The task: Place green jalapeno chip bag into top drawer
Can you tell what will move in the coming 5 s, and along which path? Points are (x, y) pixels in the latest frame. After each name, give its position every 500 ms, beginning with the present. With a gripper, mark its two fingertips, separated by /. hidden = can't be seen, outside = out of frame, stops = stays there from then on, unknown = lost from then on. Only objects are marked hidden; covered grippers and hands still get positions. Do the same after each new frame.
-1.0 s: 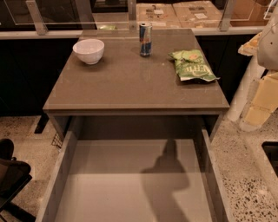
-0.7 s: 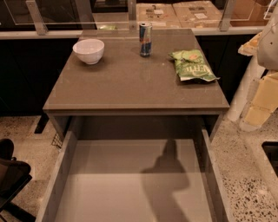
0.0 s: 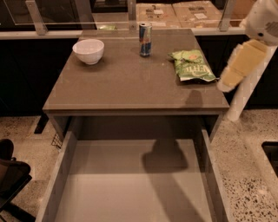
robot gripper with yellow fingers: (223, 88)/(242, 25) (206, 70)/(234, 26) (194, 62)/(227, 27) (185, 59)/(219, 28) (175, 60)/(206, 30) (165, 64)/(194, 33) (167, 67)/(197, 38) (171, 69)/(200, 43) (174, 69)/(202, 45) (173, 70)/(197, 51) (177, 66)/(190, 55)

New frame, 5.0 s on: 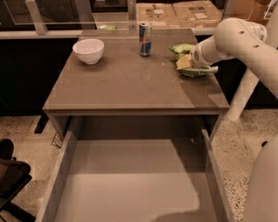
green jalapeno chip bag: (192, 61) (191, 60) (190, 60) (190, 60) (190, 60) (194, 55) (201, 55) (207, 76) (209, 104) (193, 128) (180, 142)
robot gripper with yellow fingers: (177, 66)/(190, 55) (177, 65)/(186, 57) (177, 64)/(184, 57) (176, 63)/(184, 57) (177, 63)/(185, 57) (179, 58)/(188, 51) (184, 59)/(193, 50) (190, 80)/(199, 70) (195, 106)/(202, 96) (182, 133)/(188, 123) (170, 149)/(177, 138)

